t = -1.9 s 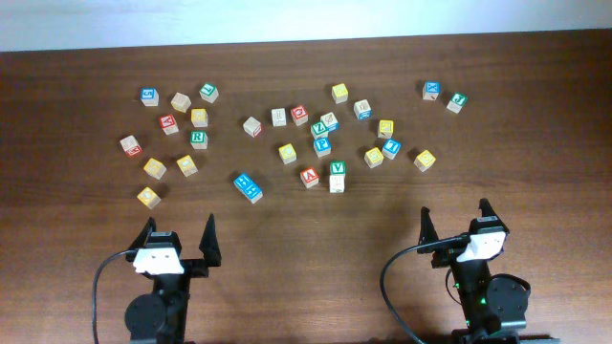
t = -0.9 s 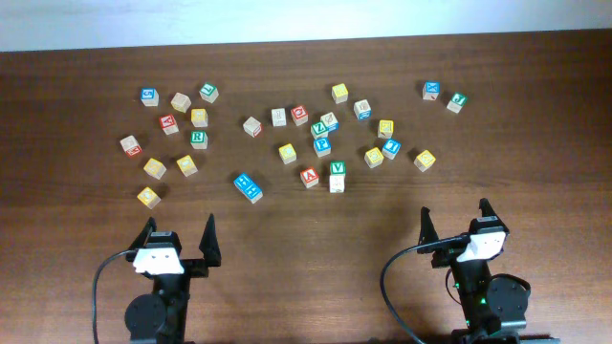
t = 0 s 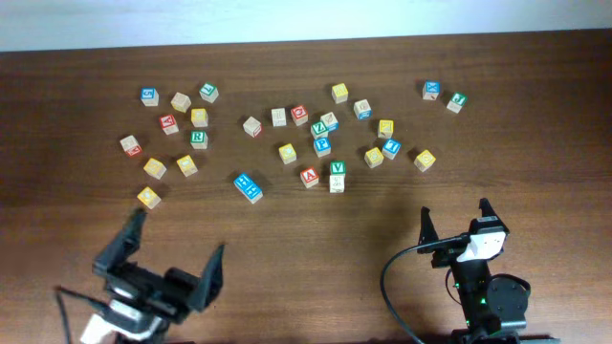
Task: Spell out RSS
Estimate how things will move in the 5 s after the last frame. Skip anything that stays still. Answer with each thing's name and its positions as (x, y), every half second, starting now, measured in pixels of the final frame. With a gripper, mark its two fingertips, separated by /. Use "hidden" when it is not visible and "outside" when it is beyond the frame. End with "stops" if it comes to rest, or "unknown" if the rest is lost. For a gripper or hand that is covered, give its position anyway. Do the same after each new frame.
robot's left gripper: (149, 209)/(219, 239) (206, 148)/(250, 160) (233, 177)/(274, 173) (213, 148)/(265, 142) (246, 168)/(295, 167) (100, 206)/(140, 169) (163, 148)/(207, 124) (169, 120)/(214, 102) (182, 113)/(228, 103) (182, 136)/(221, 131) (186, 137)/(208, 135)

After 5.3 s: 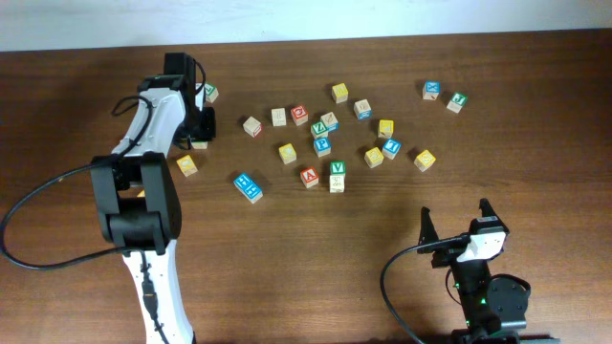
green R block: (199, 140) (200, 140) (202, 126) (231, 189) hidden hidden hidden hidden hidden (293, 240) (293, 240)
robot's left gripper: (191, 137)/(204, 136) (194, 139)/(201, 139) (197, 123)/(206, 122) (247, 183)/(257, 183) (254, 231)/(263, 230) (278, 238)/(285, 236) (281, 237)/(290, 235) (283, 235)/(294, 234) (285, 237)/(296, 236) (282, 238)/(301, 234) (251, 179)/(288, 170)

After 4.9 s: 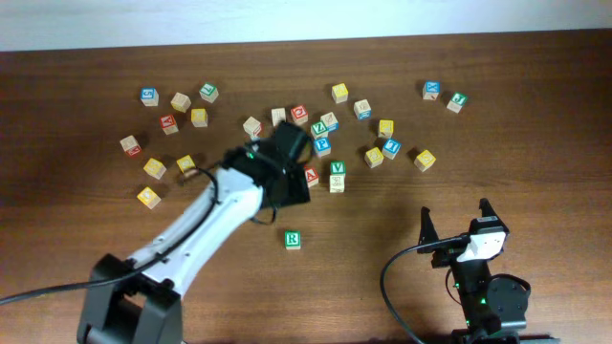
robot's left gripper: (263, 199)/(298, 191) (159, 170)/(205, 143) (123, 172)/(167, 141) (122, 168)/(165, 138) (127, 169)/(169, 139) (147, 174)/(190, 147) (147, 155)/(188, 129) (151, 155)/(193, 128) (83, 195)/(114, 152) (99, 181)/(137, 145) (115, 184)/(147, 151)

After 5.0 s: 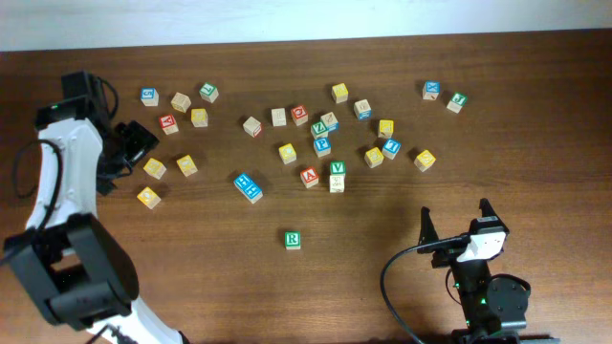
yellow S block: (155, 168) (155, 168) (156, 168) (157, 167) (158, 166) (160, 156) (205, 156) (293, 195) hidden hidden hidden
robot's left gripper: (112, 183)/(146, 149) (140, 177)/(164, 153) (150, 178)/(170, 157) (149, 173)/(162, 160) (149, 172)/(159, 163) (148, 158)/(155, 152) (201, 155)/(209, 148) (296, 207)/(306, 206) (308, 230)/(318, 228) (311, 233)/(323, 232) (311, 238)/(323, 238)

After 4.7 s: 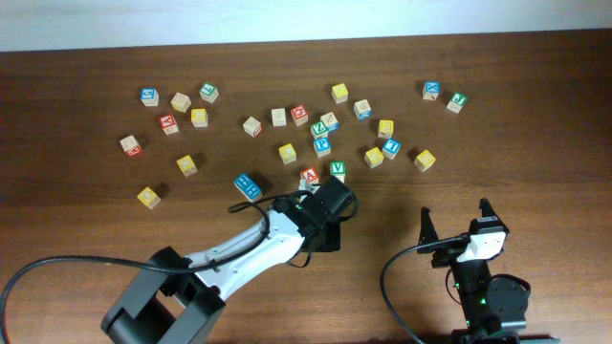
robot's left gripper: (314, 237)/(326, 237) (308, 239)/(325, 238) (308, 242)/(319, 242) (306, 245)/(317, 243) (306, 245)/(317, 243) (307, 236)/(331, 232) (252, 164)/(299, 152) (142, 171)/(183, 139) (108, 181)/(147, 145) (126, 173)/(168, 142) (168, 134)/(213, 120)

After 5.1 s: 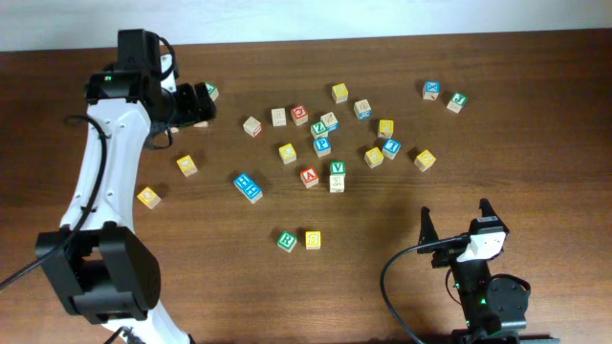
robot's left gripper: (166, 123)/(210, 109) (178, 139)/(215, 118) (144, 177)/(184, 150) (122, 199)/(156, 167) (168, 141)/(204, 121) (145, 162)/(184, 139) (131, 171)/(168, 144) stops
robot's right gripper: (424, 209)/(473, 203) (424, 209)/(473, 203) (424, 209)/(473, 203) (424, 209)/(473, 203) (424, 209)/(473, 203) (426, 208)/(475, 203) (419, 218)/(473, 191) (419, 146)/(468, 132) (420, 161)/(458, 148) (414, 161)/(444, 145) (415, 163)/(430, 155)

